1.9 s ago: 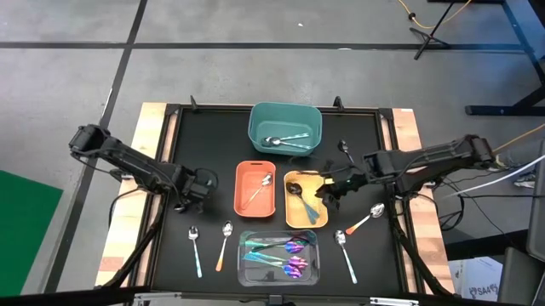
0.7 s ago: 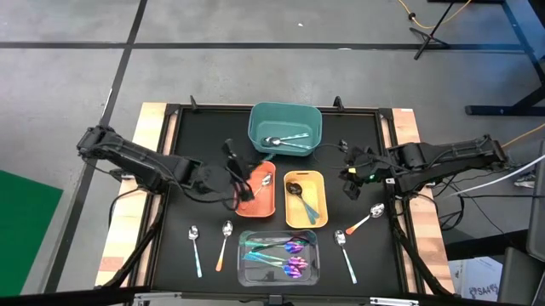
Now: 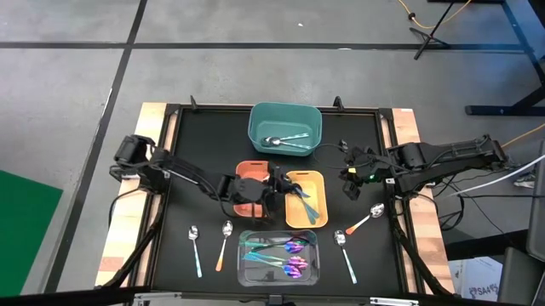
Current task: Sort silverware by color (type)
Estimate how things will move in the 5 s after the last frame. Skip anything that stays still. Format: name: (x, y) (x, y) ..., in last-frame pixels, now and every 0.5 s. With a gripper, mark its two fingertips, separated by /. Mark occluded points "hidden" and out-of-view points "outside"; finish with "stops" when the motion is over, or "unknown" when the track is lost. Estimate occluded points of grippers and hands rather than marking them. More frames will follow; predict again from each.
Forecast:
dark spoon with blue handle: (295, 190) (296, 196) (297, 195) (298, 196) (298, 197) (299, 198) (301, 201) stops
robot's left gripper: (296, 187)/(296, 187) (298, 198)/(298, 198) (298, 193)/(298, 193) (298, 192)/(298, 192) (298, 192)/(298, 192) (299, 189)/(298, 191) (299, 189)/(298, 193) (301, 191)/(300, 195) (298, 182)/(298, 187) (280, 180)/(281, 184) (237, 217)/(239, 218)

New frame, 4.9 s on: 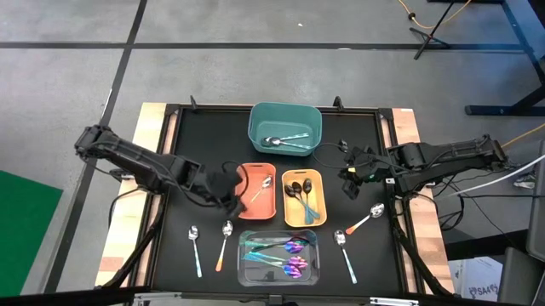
robot's left gripper: (245, 208)/(247, 210) (222, 237)/(225, 238) (218, 245)/(222, 246) (224, 240)/(227, 241) (220, 241)/(223, 242) (216, 238)/(219, 239) (221, 241)/(224, 242) (223, 242)/(227, 243) stops

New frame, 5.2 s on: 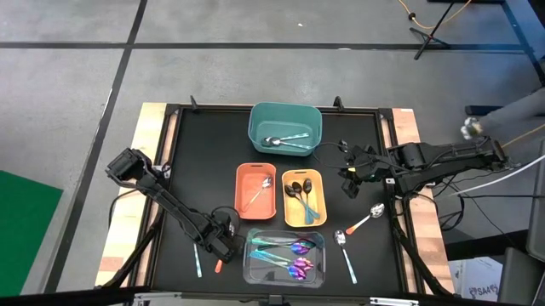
silver spoon with orange handle: (225, 247) (220, 242) (233, 213) (247, 183) (254, 183) (255, 185) stops
robot's left gripper: (225, 243)/(226, 243) (222, 237)/(222, 237) (232, 213)/(232, 213) (254, 176)/(254, 176) (258, 181)/(258, 181) (259, 187)/(259, 187) (260, 188)/(261, 189) (261, 188)/(261, 188) (261, 188)/(261, 188) (261, 185)/(261, 186) (259, 183)/(263, 186)

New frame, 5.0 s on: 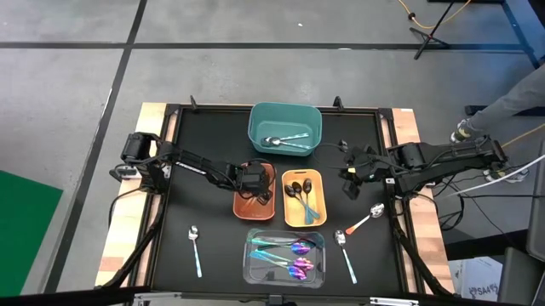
robot's right gripper: (338, 175)/(340, 172) (340, 197)/(341, 194) (341, 209)/(342, 206) (352, 224)/(352, 221) (364, 224)/(364, 220) (367, 222)/(367, 218) (364, 226)/(363, 222) stops

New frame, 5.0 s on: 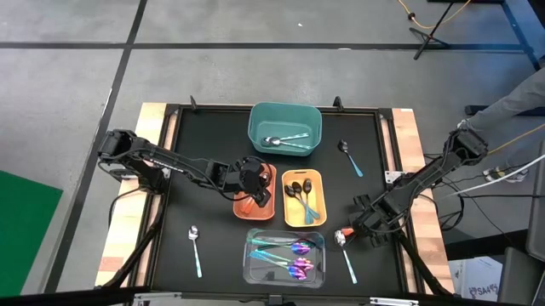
silver spoon with orange handle: (363, 225) (361, 228) (357, 212) (356, 211) (355, 212) (355, 212) (354, 216) (354, 218) (352, 213) (349, 207) (345, 196)
robot's left gripper: (267, 180)/(270, 184) (267, 180)/(270, 184) (268, 180)/(271, 184) (268, 180)/(271, 184) (268, 180)/(271, 184) (268, 180)/(271, 184) (268, 180)/(271, 184) (268, 180)/(271, 184) (268, 180)/(271, 184) (281, 177)/(284, 181) (289, 174)/(291, 178)
robot's right gripper: (362, 227)/(361, 226) (359, 229)/(359, 229) (356, 216)/(356, 216) (355, 215)/(355, 215) (355, 218)/(356, 216) (356, 220)/(356, 216) (355, 222)/(355, 218) (355, 221)/(355, 220) (351, 216)/(351, 215) (351, 206)/(351, 206) (343, 192)/(343, 192)

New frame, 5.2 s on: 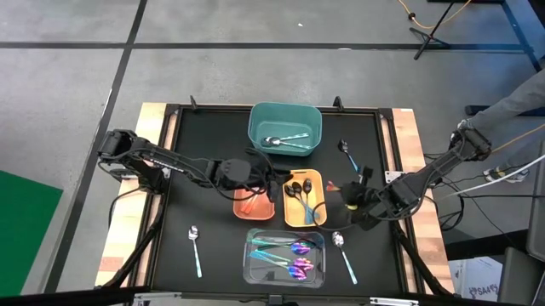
silver spoon with orange handle: (343, 192) (340, 190) (338, 188) (335, 188) (333, 188) (330, 189) (325, 187) (314, 183) (308, 179) (306, 176) (304, 173)
robot's left gripper: (291, 173)/(293, 176) (299, 175)/(301, 179) (313, 184)/(314, 189) (323, 185)/(324, 190) (323, 184)/(324, 190) (319, 184)/(320, 189) (296, 187)/(297, 191) (296, 191)/(297, 194) (297, 194)/(298, 197) stops
robot's right gripper: (339, 190)/(339, 190) (335, 190)/(335, 190) (332, 188)/(332, 188) (331, 189)/(331, 189) (331, 189)/(331, 189) (326, 191)/(326, 191) (319, 193)/(319, 193) (309, 187)/(309, 187) (306, 184)/(306, 184) (305, 183)/(305, 183) (300, 177)/(300, 177)

